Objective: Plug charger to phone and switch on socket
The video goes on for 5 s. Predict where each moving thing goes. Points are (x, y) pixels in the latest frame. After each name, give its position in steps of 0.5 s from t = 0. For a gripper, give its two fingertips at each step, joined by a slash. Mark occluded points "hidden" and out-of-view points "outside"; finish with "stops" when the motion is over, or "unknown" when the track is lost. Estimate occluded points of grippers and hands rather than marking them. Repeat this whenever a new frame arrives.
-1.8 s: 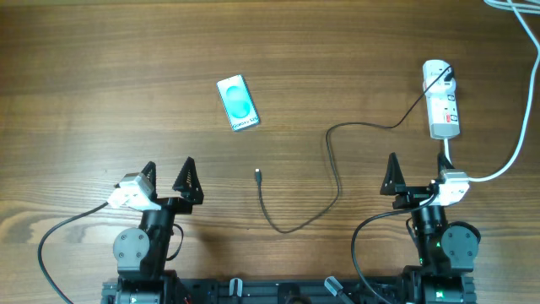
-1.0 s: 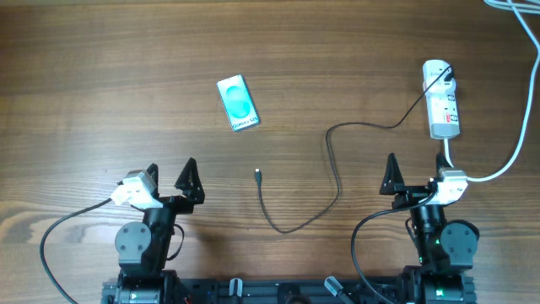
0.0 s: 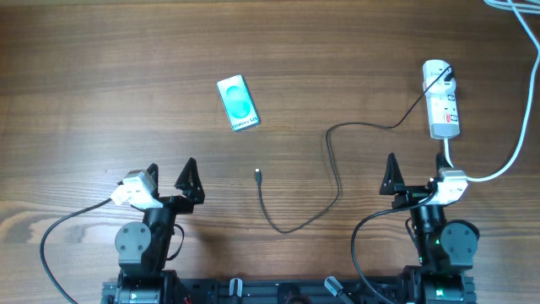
robot's left gripper: (156, 166)/(192, 160) (156, 166)/(192, 160) (156, 166)/(192, 160) (191, 161)/(217, 169) (164, 163)/(197, 152) (209, 146)/(250, 129) (223, 97)/(264, 78) (230, 108)/(267, 93) (225, 102)/(261, 86) (222, 106)/(256, 90) (222, 109)/(255, 93)

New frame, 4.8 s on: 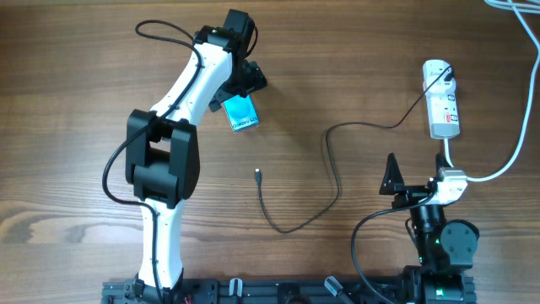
robot's left gripper: (221, 105)/(255, 89) (222, 110)/(256, 95) (222, 108)/(256, 96) (222, 108)/(257, 96) (222, 112)/(256, 101) (223, 112)/(252, 103) (224, 115)/(252, 105) (221, 114)/(256, 102) (220, 109)/(254, 97) (221, 111)/(248, 102) (222, 111)/(248, 102)

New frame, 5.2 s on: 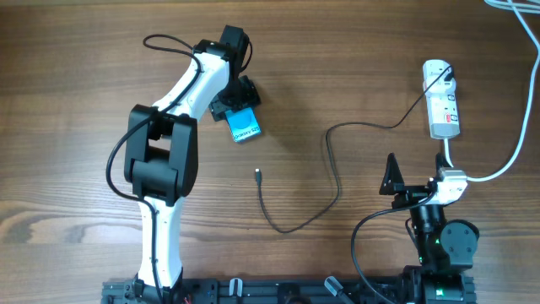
blue-screen Galaxy phone: (239, 113) (261, 119) (269, 87) (264, 82) (263, 81) (263, 81) (263, 81) (263, 81) (263, 83) (273, 87) (274, 88)
robot's left gripper: (227, 117)/(252, 108) (255, 127)/(277, 110) (268, 98)/(273, 70) (264, 92)/(265, 61) (264, 93)/(265, 61) (264, 93)/(265, 62) (264, 93)/(265, 62) (264, 93)/(265, 62) (263, 94)/(265, 63) (269, 105)/(276, 76) (272, 108)/(279, 79)
robot's right gripper: (391, 155)/(435, 155) (391, 155)/(435, 155) (391, 155)/(435, 155) (391, 155)/(435, 155) (418, 146)/(403, 163) (412, 150)/(406, 145) (371, 112)/(392, 124) (302, 139)/(329, 140) (268, 103)/(312, 101) (264, 113)/(306, 111) (258, 90)/(296, 97)

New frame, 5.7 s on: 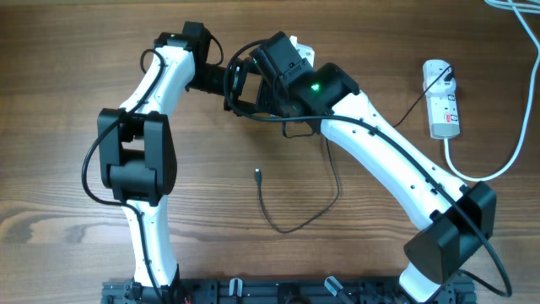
blue-screen Galaxy phone: (275, 89) (275, 89) (275, 89) (282, 92) (288, 94) (286, 90) (286, 87) (288, 96) (250, 89) (188, 91) (188, 95)
robot's left gripper: (272, 108)/(279, 79) (272, 108)/(279, 78) (271, 114)/(281, 72) (272, 110)/(280, 76) (274, 101)/(278, 84) (276, 94)/(278, 86) (276, 89)/(276, 88) (273, 93)/(273, 93) (247, 87)/(248, 86) (183, 85)/(184, 85) (183, 88)/(183, 88)
robot's right gripper: (268, 95)/(284, 99) (273, 96)/(279, 98) (276, 98)/(277, 98) (282, 82)/(283, 83) (282, 93)/(282, 95) (282, 89)/(282, 90) (279, 87)/(279, 88) (268, 58)/(292, 98) (317, 111)/(362, 116) (264, 165)/(289, 163) (257, 185)/(272, 184)

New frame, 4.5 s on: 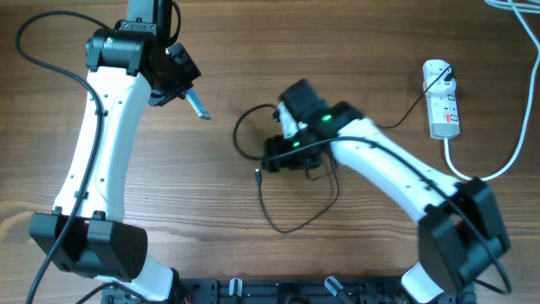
blue-screen Galaxy phone: (188, 91) (188, 95) (188, 95) (188, 95) (188, 95) (192, 93) (199, 90) (228, 84) (262, 76) (289, 70) (289, 69)
black charger cable plug: (258, 176) hidden hidden hidden hidden hidden hidden hidden hidden (291, 125) (288, 126)
robot's left gripper: (183, 85)/(184, 85) (183, 88)/(183, 88) (183, 88)/(183, 88) (183, 88)/(183, 88) (183, 88)/(183, 88) (183, 88)/(183, 88) (189, 88)/(189, 87) (255, 46)/(255, 46) (288, 66)/(288, 66) stops
robot's right gripper: (264, 165)/(289, 163) (257, 185)/(272, 184) (258, 187)/(269, 186) (255, 190)/(262, 189) (259, 186)/(265, 185) (259, 185)/(264, 185) (262, 184)/(262, 184) (267, 165)/(268, 165) (275, 156)/(276, 156) (289, 138)/(290, 138) (282, 141)/(283, 141)

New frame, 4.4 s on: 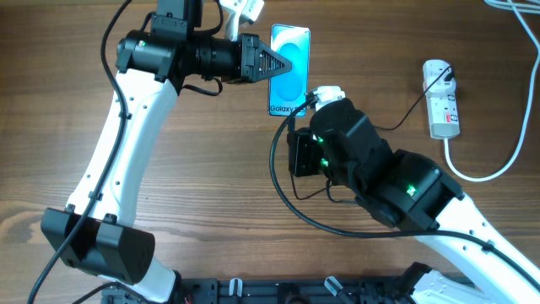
blue-screen Galaxy phone: (289, 70) (289, 69) (289, 69) (289, 69) (290, 69) (289, 69) (287, 68) (286, 71) (286, 73) (269, 95) (263, 109)
black charger cable plug: (291, 125) (289, 126) (286, 127) (284, 127) (284, 127) (284, 125) (283, 124) (282, 125) (282, 127) (266, 142) (262, 150)
robot's left gripper: (288, 66)/(288, 66) (289, 65)/(289, 65) (286, 64)/(287, 64) (288, 65)/(288, 65) (289, 65)/(289, 65) (289, 65)/(289, 65) (287, 65)/(287, 65) (283, 63)/(283, 63) (286, 69)/(286, 69) (258, 91)/(258, 90) (266, 107)/(267, 107)
robot's right gripper: (291, 137)/(291, 137) (283, 141)/(283, 141) (283, 141)/(283, 141) (283, 140)/(283, 140) (283, 140)/(284, 140) (285, 138)/(285, 138) (282, 136)/(283, 136) (280, 130)/(280, 130) (286, 108)/(290, 108) (310, 115)/(356, 122) (308, 137)/(353, 146)

